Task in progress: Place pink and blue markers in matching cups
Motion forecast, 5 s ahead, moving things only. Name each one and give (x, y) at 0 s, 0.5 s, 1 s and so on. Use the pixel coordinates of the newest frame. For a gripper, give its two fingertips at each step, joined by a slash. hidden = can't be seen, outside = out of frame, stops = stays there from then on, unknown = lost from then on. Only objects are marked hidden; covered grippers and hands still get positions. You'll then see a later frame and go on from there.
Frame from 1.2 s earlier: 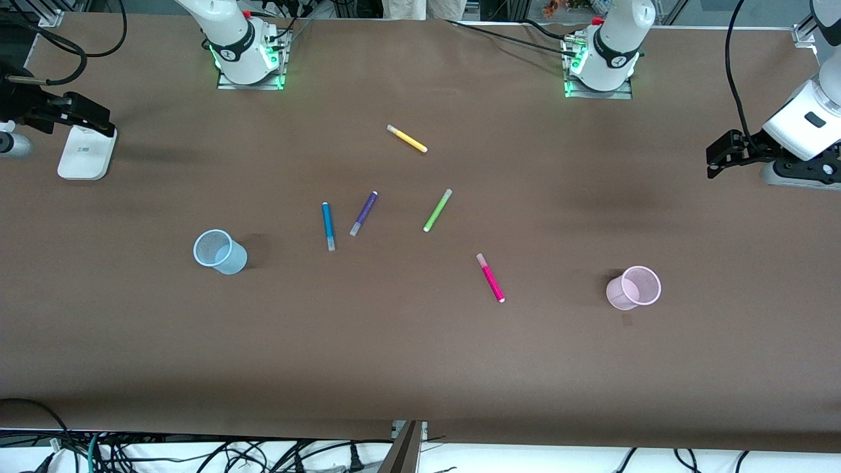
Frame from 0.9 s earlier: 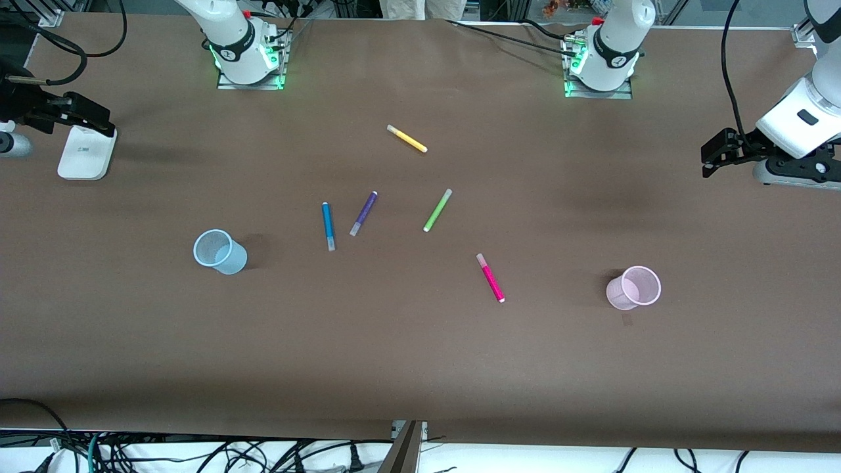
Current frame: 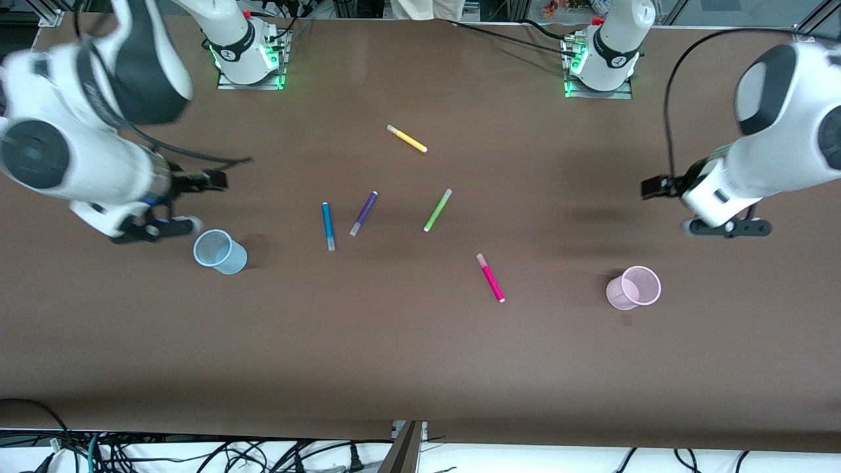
blue marker: (328, 226) (328, 226) (328, 226) (328, 226) (328, 226) hidden hidden (228, 261) (209, 256) (214, 254) (218, 252)
pink marker: (490, 277) (490, 277) (490, 277) (490, 277) (496, 278) hidden hidden hidden hidden hidden (639, 281)
robot's left gripper: (647, 193)/(692, 194) (541, 248)/(578, 237) (480, 261)/(512, 248) (478, 264)/(501, 255) (485, 262)/(491, 259) (519, 258)/(526, 256) (617, 245)/(625, 246) (664, 248)/(672, 251) (659, 248)/(671, 253) (653, 251)/(693, 266) (697, 235)/(754, 240)
robot's right gripper: (171, 192)/(218, 186) (251, 238)/(291, 231) (293, 252)/(328, 245) (308, 247)/(340, 241) (323, 245)/(334, 242) (317, 254)/(323, 252) (275, 254)/(282, 249) (226, 262)/(229, 256) (222, 261)/(224, 254) (229, 250)/(229, 243) (215, 252)/(217, 234)

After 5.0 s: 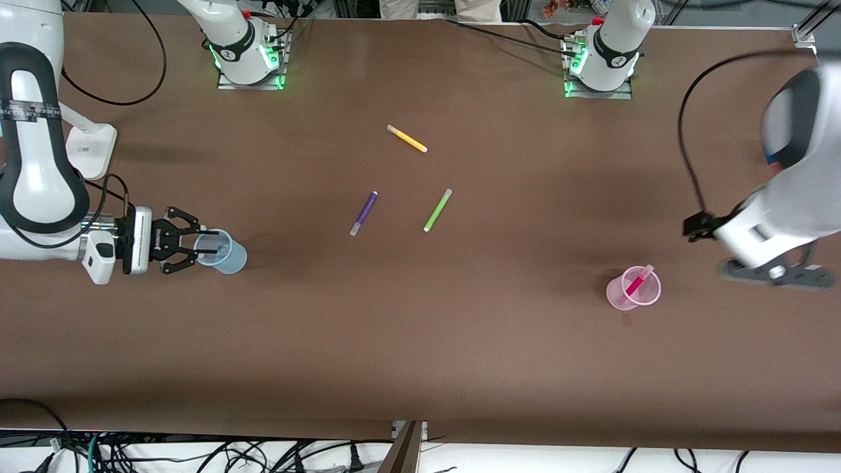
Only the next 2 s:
robot's left gripper: (695, 236)/(751, 242) (734, 226)/(791, 230) (731, 192)/(787, 196) (717, 186)/(771, 190) (715, 186)/(769, 191)
robot's right gripper: (216, 251)/(217, 234) (178, 248)/(195, 215) (141, 214)/(177, 202) (105, 151)/(153, 154) (57, 121)/(108, 128)

